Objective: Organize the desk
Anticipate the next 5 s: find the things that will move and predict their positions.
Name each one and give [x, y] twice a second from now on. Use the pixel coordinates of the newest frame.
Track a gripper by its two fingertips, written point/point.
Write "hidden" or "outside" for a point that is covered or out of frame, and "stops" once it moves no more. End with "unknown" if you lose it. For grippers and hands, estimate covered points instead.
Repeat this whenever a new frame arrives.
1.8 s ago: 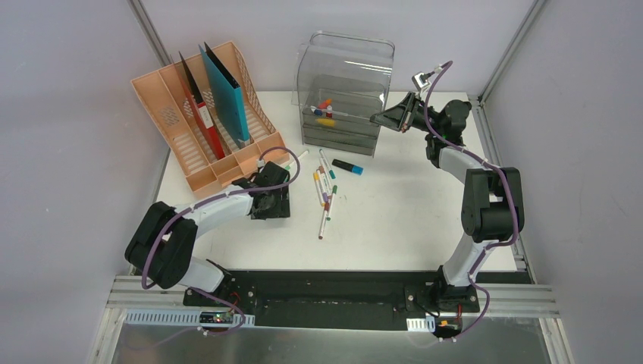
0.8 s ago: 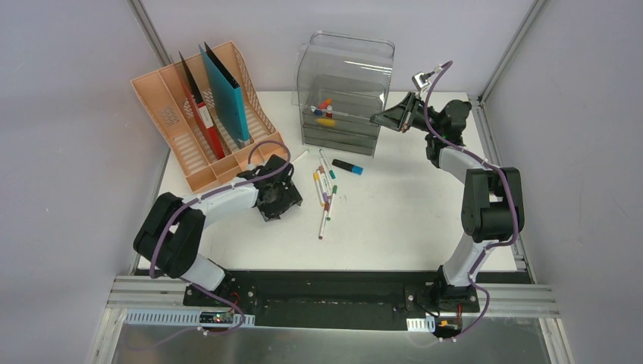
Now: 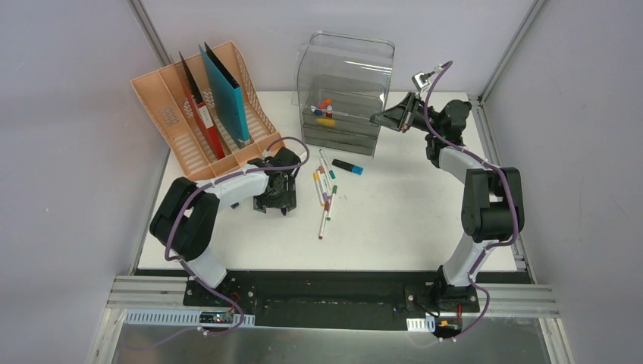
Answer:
small dark purple correction tape: [284, 208] [284, 208] [285, 209] [306, 184] [320, 167] [331, 153] [336, 128] [340, 117] [341, 124] [345, 172] [345, 182]
robot's left gripper: [266, 209]/[288, 209] [282, 205]/[289, 205] [286, 204]/[291, 204] [307, 176]/[311, 176] [321, 149]/[324, 150] [331, 143]/[333, 142] [336, 118]/[337, 117] [336, 108]/[337, 106] [338, 106]/[342, 100] [339, 107]/[342, 104] [330, 124]/[337, 121]

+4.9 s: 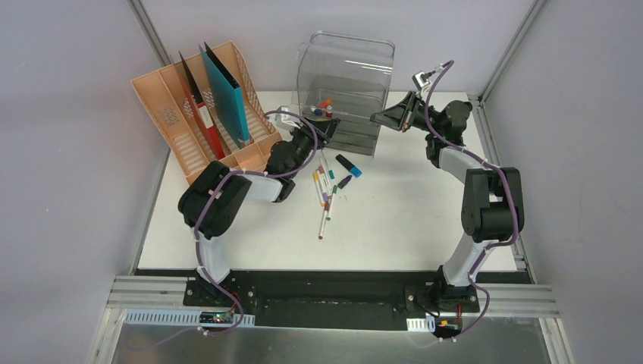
small dark purple correction tape: [346, 182] [344, 181] hidden hidden hidden hidden hidden [331, 168] [337, 131] [341, 112] [343, 112]
robot's left gripper: [332, 121]/[338, 118] [321, 149]/[331, 151] [334, 170]/[346, 177] [342, 172]/[352, 181] [342, 178]/[349, 185] [344, 180]/[347, 184] [337, 184]/[340, 187] [326, 161]/[330, 163] [334, 134]/[338, 134] [344, 120]/[347, 118] [343, 116]/[345, 114]

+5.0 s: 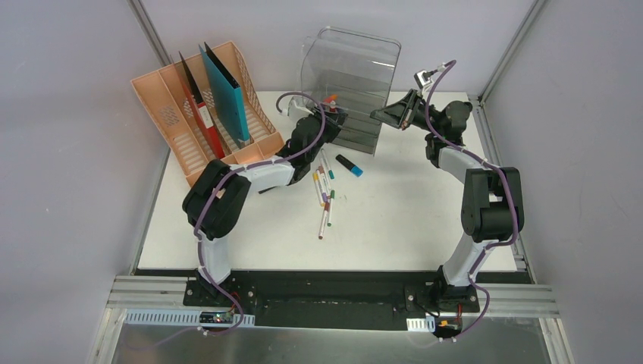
robot's left gripper: [343, 116]/[345, 113] [349, 111]/[351, 109] [349, 111]/[353, 103] [349, 113]/[353, 105] [342, 126]/[348, 122] [333, 151]/[343, 155] [305, 171]/[320, 176] [264, 181]/[281, 179] [236, 197]/[252, 185] [227, 208]/[240, 195] [226, 205]/[237, 194]

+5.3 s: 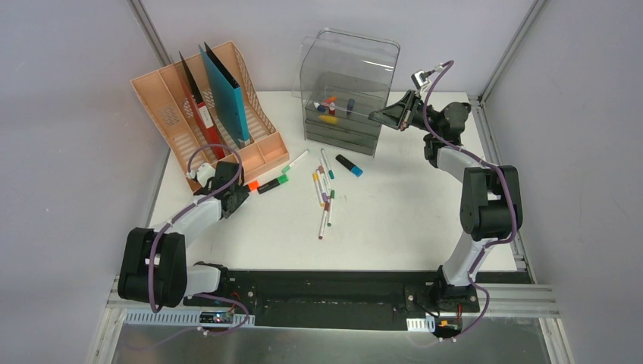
blue and white eraser: hidden hidden hidden hidden hidden [246, 209] [275, 190] [303, 170] [317, 149] [330, 130] [342, 119]
robot's left gripper: [230, 206]/[240, 196] [238, 210]/[248, 201] [236, 209]/[246, 198] [233, 206]/[239, 197] [235, 205]/[238, 201] [242, 208]/[245, 204] [275, 182]/[278, 181] [304, 169]/[306, 170] [319, 146]/[322, 147] [330, 125]/[333, 126] [341, 114]/[344, 114]

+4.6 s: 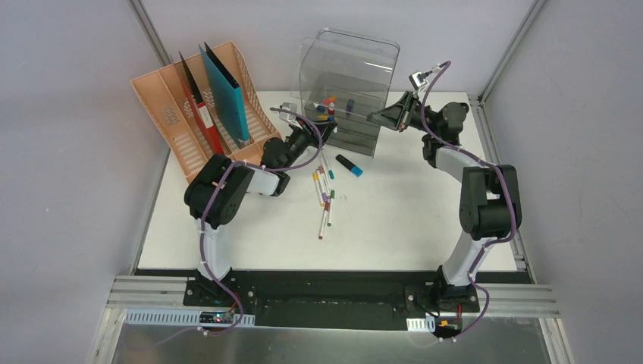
clear curved lid: [347, 73] [347, 73] [349, 73] [348, 73] [348, 73] [348, 73] [348, 73] [347, 83] [346, 93] stops
blue and white eraser: [334, 126] [344, 117] [346, 113] [348, 115] [352, 116] stops
robot's left gripper: [333, 120]/[336, 121] [342, 110]/[345, 111] [342, 106]/[345, 106] [343, 107]/[347, 107] [341, 106]/[350, 107] [339, 117]/[349, 119] [326, 136]/[338, 142] [297, 155]/[311, 162] [273, 162]/[294, 170] [296, 165]/[312, 165] [326, 150]/[337, 143]
robot's right gripper: [367, 117]/[367, 117] [367, 116]/[367, 116] [366, 116]/[366, 116] [366, 116]/[366, 116] [366, 116]/[366, 116] [366, 116]/[366, 116] [366, 116]/[366, 116] [372, 124]/[372, 125] [382, 141]/[384, 143] [405, 157]/[416, 151] [413, 168]/[425, 159]

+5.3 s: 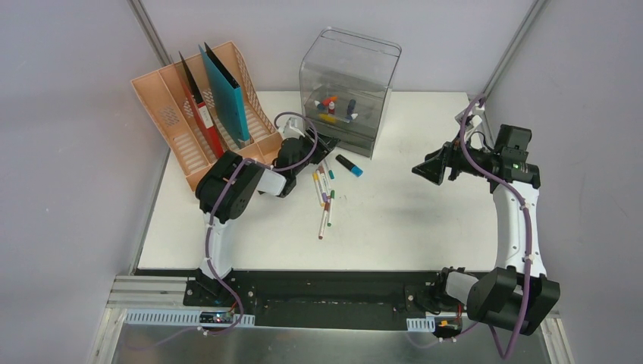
robot's left gripper: [333, 145]/[339, 138] [337, 132]/[339, 129] [336, 132]/[336, 131] [326, 150]/[330, 146] [306, 151]/[320, 149] [271, 169]/[296, 169] [265, 175]/[291, 176] [259, 180]/[286, 181] stops
robot's right gripper: [413, 168]/[425, 158] [413, 169]/[425, 158] [413, 170]/[425, 159] [413, 170]/[425, 159] [413, 171]/[425, 159] [398, 186]/[408, 168] [348, 200]/[353, 178] [342, 183]/[353, 166] [346, 178]/[354, 167] [349, 176]/[358, 166] [344, 182]/[349, 176]

